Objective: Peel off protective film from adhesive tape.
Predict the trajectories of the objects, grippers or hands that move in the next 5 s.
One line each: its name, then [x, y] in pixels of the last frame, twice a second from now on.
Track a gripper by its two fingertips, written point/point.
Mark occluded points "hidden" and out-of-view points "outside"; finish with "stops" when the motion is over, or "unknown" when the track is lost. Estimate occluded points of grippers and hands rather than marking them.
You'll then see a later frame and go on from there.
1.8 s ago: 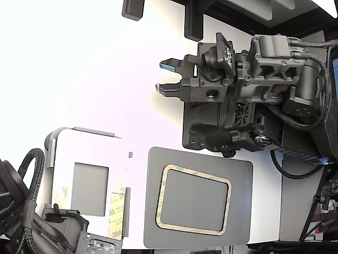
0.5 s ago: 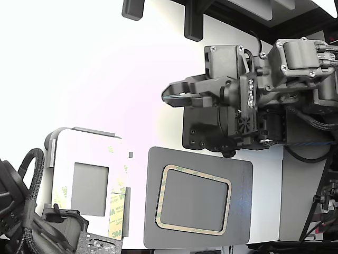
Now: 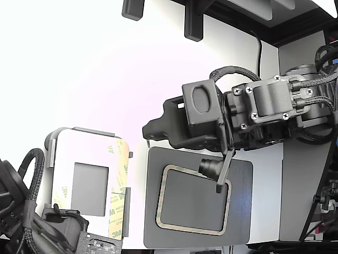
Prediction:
right gripper: [143, 130]/[145, 137] [130, 154]/[132, 160] [115, 179]/[119, 185] [101, 203]/[104, 209] [99, 210]/[103, 215] [98, 217]/[102, 222] [97, 221]/[101, 226] [97, 222]/[101, 227] stops

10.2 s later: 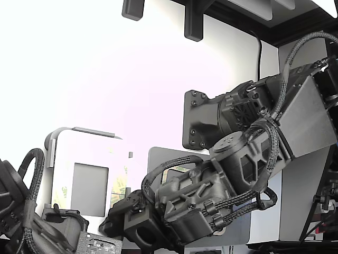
right gripper: [99, 228]/[102, 232] [99, 230]/[102, 235] [99, 233]/[102, 238] [100, 235]/[103, 239] [100, 236]/[103, 240] [101, 236]/[104, 240] [101, 236]/[104, 240] [102, 235]/[105, 240] [102, 234]/[105, 238] stops

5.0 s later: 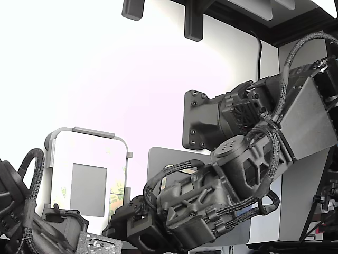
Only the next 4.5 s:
right gripper: [102, 232]/[106, 236] [102, 231]/[106, 235] [103, 229]/[106, 234] [102, 228]/[106, 232] [104, 225]/[107, 230] [105, 223]/[108, 228] [111, 212]/[115, 218] [139, 169]/[144, 177] [164, 87]/[163, 115] [161, 73]/[159, 99]

